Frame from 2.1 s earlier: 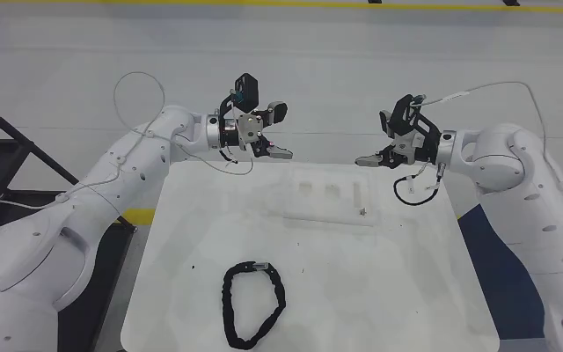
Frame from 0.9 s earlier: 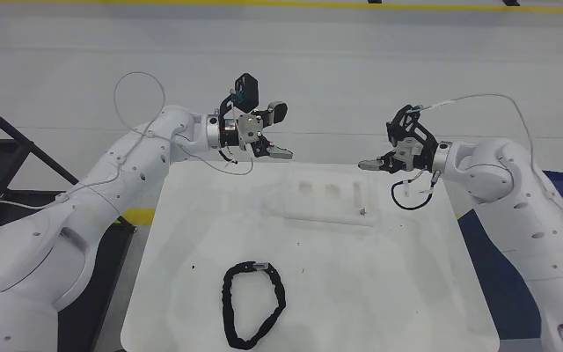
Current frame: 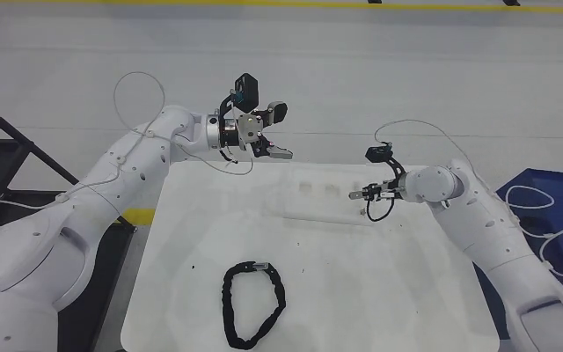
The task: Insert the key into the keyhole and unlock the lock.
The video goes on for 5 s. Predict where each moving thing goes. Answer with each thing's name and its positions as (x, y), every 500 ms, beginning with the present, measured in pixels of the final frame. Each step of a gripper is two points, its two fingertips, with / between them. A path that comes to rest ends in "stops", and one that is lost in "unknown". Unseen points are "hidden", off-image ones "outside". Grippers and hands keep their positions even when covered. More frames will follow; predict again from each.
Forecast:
small silver key: (362, 212) (362, 212) (362, 212) hidden hidden hidden hidden hidden hidden hidden (380, 193)
robot's left gripper: (286, 110)/(291, 160) (286, 110)/(291, 160) (286, 110)/(291, 160) (286, 110)/(291, 160) (286, 110)/(291, 160) (286, 110)/(291, 160) (286, 110)/(291, 160) (286, 110)/(291, 160) (286, 110)/(291, 160) (286, 110)/(291, 160) (276, 124)/(284, 168)
robot's right gripper: (348, 197)/(382, 191) (339, 209)/(372, 206) (339, 210)/(372, 208) (341, 213)/(374, 213) (343, 212)/(366, 213) (352, 211)/(362, 212) (361, 213)/(362, 213) (368, 207)/(369, 207) (373, 200)/(374, 200) (383, 194)/(384, 194) (383, 194)/(384, 194)

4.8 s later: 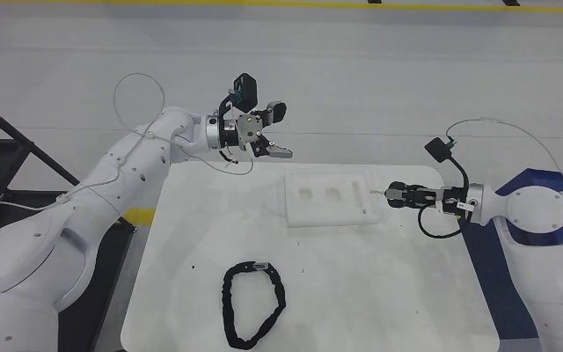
small silver key: (380, 193) (380, 193) (380, 193) (380, 193) (380, 193) (380, 193) (380, 193) (380, 193) (380, 193) (376, 206) (372, 220)
black sleeved chain lock: (252, 303) (252, 303) (252, 303) (252, 303) (252, 303) (252, 303) (253, 302) (253, 301) (254, 300) (278, 289) (308, 272)
robot's left gripper: (285, 110)/(291, 159) (276, 158)/(279, 203) (266, 195)/(265, 241) (265, 201)/(263, 247) (260, 209)/(258, 255) (256, 232)/(251, 281) (257, 241)/(252, 292) (261, 247)/(256, 292) (264, 264)/(264, 265) (294, 257)/(293, 259) (330, 252)/(330, 253)
robot's right gripper: (383, 194)/(384, 194) (383, 194)/(384, 194) (383, 194)/(384, 194) (383, 194)/(384, 194) (383, 194)/(384, 194) (383, 194)/(384, 194) (383, 194)/(384, 194) (383, 194)/(384, 194) (383, 194)/(384, 194) (383, 194)/(384, 194) (373, 222)/(374, 222)

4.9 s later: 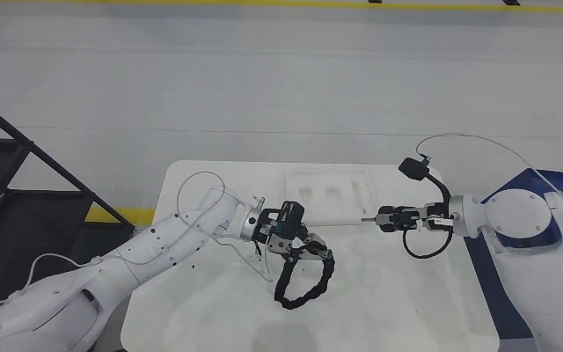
small silver key: (371, 220) (377, 222) (378, 225) (381, 232) (373, 236) (370, 236) (368, 234) (366, 234) (364, 236) stops
black sleeved chain lock: (304, 276) (324, 257) (324, 257) (324, 257) (327, 256) stops
robot's left gripper: (326, 255)/(325, 257) (339, 238)/(338, 240) (339, 238)/(338, 240) (340, 238)/(340, 239) (349, 237)/(349, 238) (355, 233)/(355, 235) (355, 233)/(355, 234) (353, 236)/(353, 238) stops
robot's right gripper: (374, 220)/(374, 220) (380, 222)/(381, 222) (379, 223)/(380, 223) (385, 231)/(386, 231) (375, 238)/(376, 238) (369, 234)/(370, 234) (368, 232)/(369, 232) (368, 235)/(369, 235) (366, 237)/(367, 237) (363, 238)/(364, 237) (361, 237)/(362, 237)

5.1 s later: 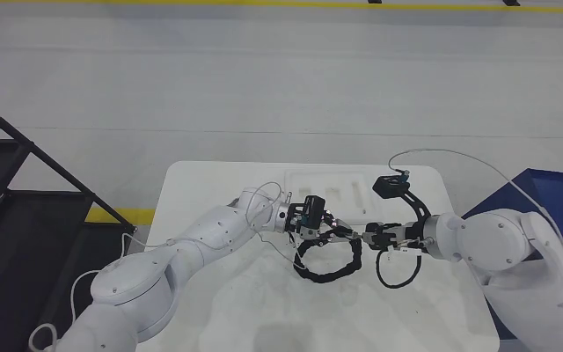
small silver key: (362, 237) (360, 236) (360, 230) (360, 216) (355, 215) (355, 215) (359, 215) (362, 216) (360, 222) (357, 230) (354, 232)
robot's left gripper: (352, 236)/(352, 238) (354, 237)/(353, 239) (354, 236)/(354, 238) (349, 227)/(348, 228) (337, 221)/(337, 222) (347, 227)/(347, 228) (352, 224)/(352, 225) (352, 223)/(352, 224) (350, 231)/(350, 232) (347, 235)/(347, 237) (348, 236)/(348, 238)
robot's right gripper: (361, 237)/(362, 237) (361, 236)/(362, 236) (352, 237)/(362, 235) (356, 247)/(384, 210) (367, 260)/(389, 216) (366, 255)/(383, 200) (359, 266)/(373, 207) (353, 272)/(365, 213) (361, 257)/(375, 198) (360, 242)/(365, 215) (359, 237)/(361, 224)

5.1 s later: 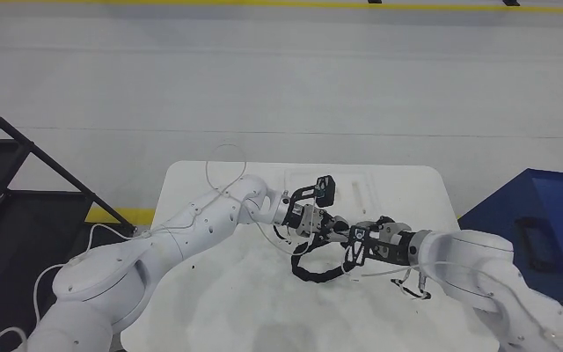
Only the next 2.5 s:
small silver key: (354, 232) (355, 237) (350, 236) (333, 244) (318, 251) (318, 251)
black sleeved chain lock: (325, 257) (325, 258) (325, 261) (319, 262) (314, 262) (314, 262)
robot's left gripper: (348, 236)/(348, 237) (347, 237)/(347, 239) (338, 238)/(338, 240) (304, 240)/(304, 241) (307, 196)/(305, 237) (284, 114)/(288, 165)
robot's right gripper: (358, 233)/(359, 229) (350, 239)/(351, 238) (350, 233)/(351, 231) (361, 254)/(368, 209) (366, 229)/(368, 183) (376, 173)/(381, 127)

